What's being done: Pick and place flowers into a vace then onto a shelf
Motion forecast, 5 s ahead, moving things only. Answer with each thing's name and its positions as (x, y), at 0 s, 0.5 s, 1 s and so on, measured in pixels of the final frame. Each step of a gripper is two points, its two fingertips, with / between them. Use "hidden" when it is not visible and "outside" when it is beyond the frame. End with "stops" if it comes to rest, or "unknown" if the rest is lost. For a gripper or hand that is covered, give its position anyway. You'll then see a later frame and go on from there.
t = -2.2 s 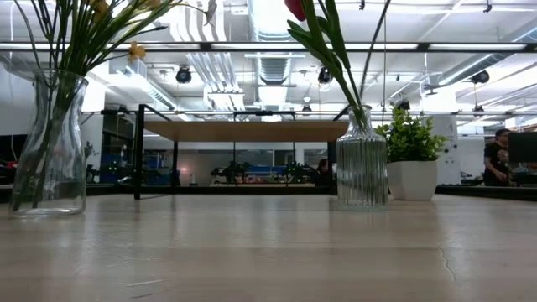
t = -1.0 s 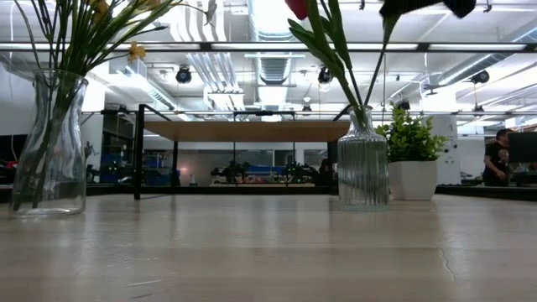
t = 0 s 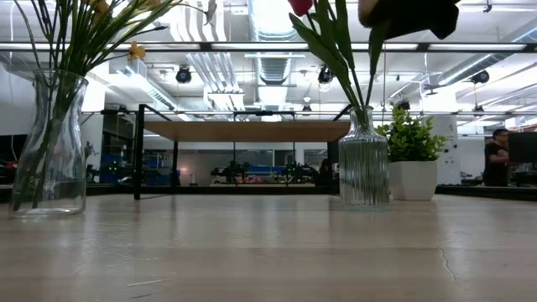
robot's right gripper: (368, 28)/(372, 40) (449, 5)/(428, 24) outside outside/(488, 10) (428, 13)/(428, 13) (403, 20)/(403, 20) (403, 22)/(403, 22) (403, 30)/(403, 30) (403, 30)/(403, 30) (398, 64)/(394, 69) (386, 97)/(375, 112)

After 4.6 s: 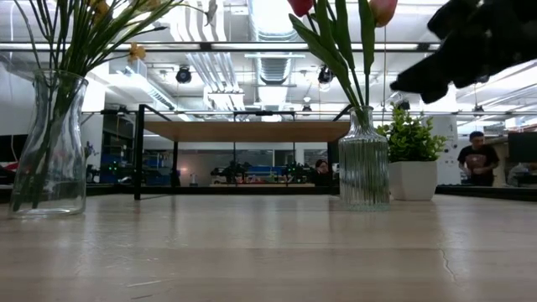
pink tulip: (368, 77) (368, 77) (368, 77) (362, 86) (353, 69) (317, 25) (307, 51) (304, 56) (302, 60) stops
ribbed glass vase with tulips: (364, 160) (364, 160) (364, 160) (366, 157) (349, 138) (308, 76) (306, 96) (302, 101) (300, 106) stops
robot's right gripper: (397, 76)/(391, 84) (379, 100)/(369, 116) (358, 115)/(349, 130) (345, 121)/(341, 129) (329, 91)/(326, 97) (295, 35)/(297, 40) (293, 74)/(296, 78) (287, 80)/(291, 84) (293, 74)/(300, 80) (336, 43)/(331, 58) (399, 51)/(392, 59)

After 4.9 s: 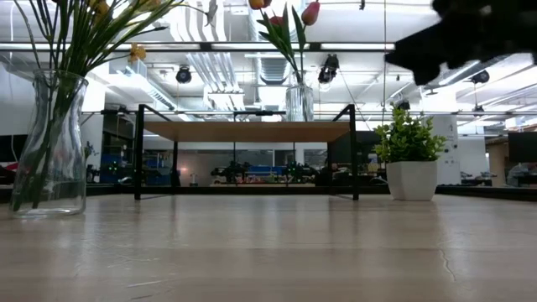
robot's left gripper: outside outside outside outside (70, 14)/outside (36, 52)/(21, 39) (5, 71)/outside outside outside (59, 102)/(33, 82) (80, 120)/(56, 108)
robot's right gripper: (387, 51)/(379, 61) (426, 45)/(426, 45) (427, 47)/(427, 48) (427, 48)/(427, 48) stops

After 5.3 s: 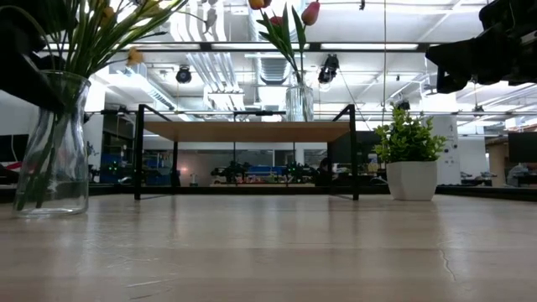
smooth glass vase with yellow flowers: (56, 144) (104, 88) (152, 32) (174, 42) (191, 67) (204, 89) (204, 93) (204, 97) stops
robot's left gripper: (86, 113)/(66, 100) (90, 106)/(75, 97) (147, 7)/outside (174, 19)/(184, 13) (194, 59)/(205, 56) (199, 77)/(210, 75) (201, 87)/(212, 85) (197, 89)/(215, 87) (197, 83)/(214, 78) (179, 68)/(194, 63) (196, 38)/(199, 26)

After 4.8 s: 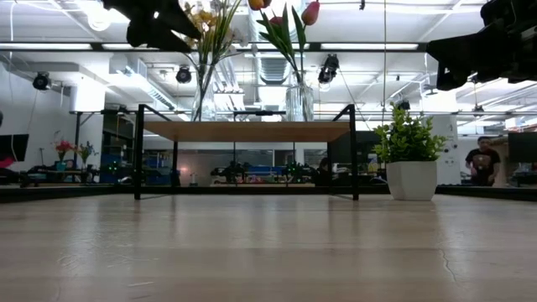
robot's left gripper: (190, 52)/(199, 41) (184, 23)/(175, 9) (160, 38)/(153, 30) (134, 45)/(128, 40) (127, 49)/(121, 45) (128, 58)/(122, 54) stops
robot's right gripper: (427, 48)/(427, 48) (427, 48)/(427, 48) (427, 48)/(427, 48) (427, 49)/(427, 49) (428, 73)/(428, 73) stops

